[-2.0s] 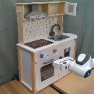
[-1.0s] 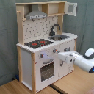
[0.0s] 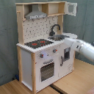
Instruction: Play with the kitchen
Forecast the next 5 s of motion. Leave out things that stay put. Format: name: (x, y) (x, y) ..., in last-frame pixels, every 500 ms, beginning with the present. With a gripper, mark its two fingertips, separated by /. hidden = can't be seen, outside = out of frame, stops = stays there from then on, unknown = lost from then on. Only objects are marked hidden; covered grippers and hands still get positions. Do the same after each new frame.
gripper: (66, 37)/(72, 38) (71, 31)/(78, 33) (78, 24)/(84, 28) (83, 17)/(89, 23) (87, 10)/(91, 18) (91, 3)/(93, 12) outside outside outside outside/(92, 8) outside/(89, 9)

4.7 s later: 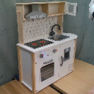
white toy microwave door: (71, 9) (71, 9) (71, 9) (71, 9) (71, 9) (71, 9) (71, 9) (71, 9) (71, 9) (68, 9) (65, 9)
gripper: outside/(91, 9) (91, 1)/(88, 10) (89, 2)/(87, 11) (88, 6)/(88, 6) (87, 6)/(87, 6) (86, 7)/(86, 7) (86, 10)/(86, 10) (81, 12)/(81, 12) (77, 11)/(77, 11) (72, 10)/(72, 10) (67, 9)/(67, 9)

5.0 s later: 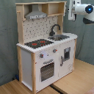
white toy microwave door: (65, 9) (62, 9) (60, 9) (58, 9) (57, 9) stops
gripper: (67, 9)/(67, 9) (63, 9)/(63, 9) (59, 9)/(59, 9) (57, 9)/(57, 9) (54, 8)/(54, 8) (55, 4)/(55, 4) outside/(56, 8) (57, 0)/(57, 9) (59, 3)/(59, 12) (61, 6)/(61, 15) (61, 11)/(62, 20)

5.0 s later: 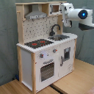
gripper: (61, 11)/(62, 20) (61, 14)/(63, 23) (61, 17)/(65, 25) (61, 20)/(65, 27) (62, 20)/(66, 27) (63, 21)/(66, 28) (65, 21)/(66, 29) (66, 21)/(67, 29) (64, 23)/(64, 29) (61, 24)/(61, 31) (58, 26)/(58, 31)

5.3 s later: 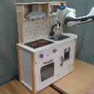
small silver pot: (57, 39) (57, 39) (57, 39) (57, 39) (57, 39) (57, 38) (57, 35) (56, 31) (52, 29) (48, 31) (43, 33)
gripper: (59, 27)/(58, 32) (60, 31)/(59, 35) (60, 35)/(60, 39) (59, 36)/(59, 39) (56, 40)/(57, 43) (57, 40)/(57, 42) (57, 38)/(57, 38) (58, 33)/(58, 33) (54, 31)/(54, 31) (50, 33)/(50, 33) (47, 36)/(47, 36)

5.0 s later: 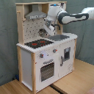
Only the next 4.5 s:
small silver pot: (43, 33) (40, 35) (38, 36) (37, 38) (36, 39) (35, 40) (34, 41) stops
gripper: (47, 36)/(47, 36) (44, 37)/(44, 37) (42, 39)/(42, 39) (41, 40)/(41, 40) (39, 41)/(39, 41) (37, 42)/(37, 42) (37, 43)/(37, 43) (35, 40)/(39, 43) (35, 36)/(39, 40) (39, 30)/(44, 34)

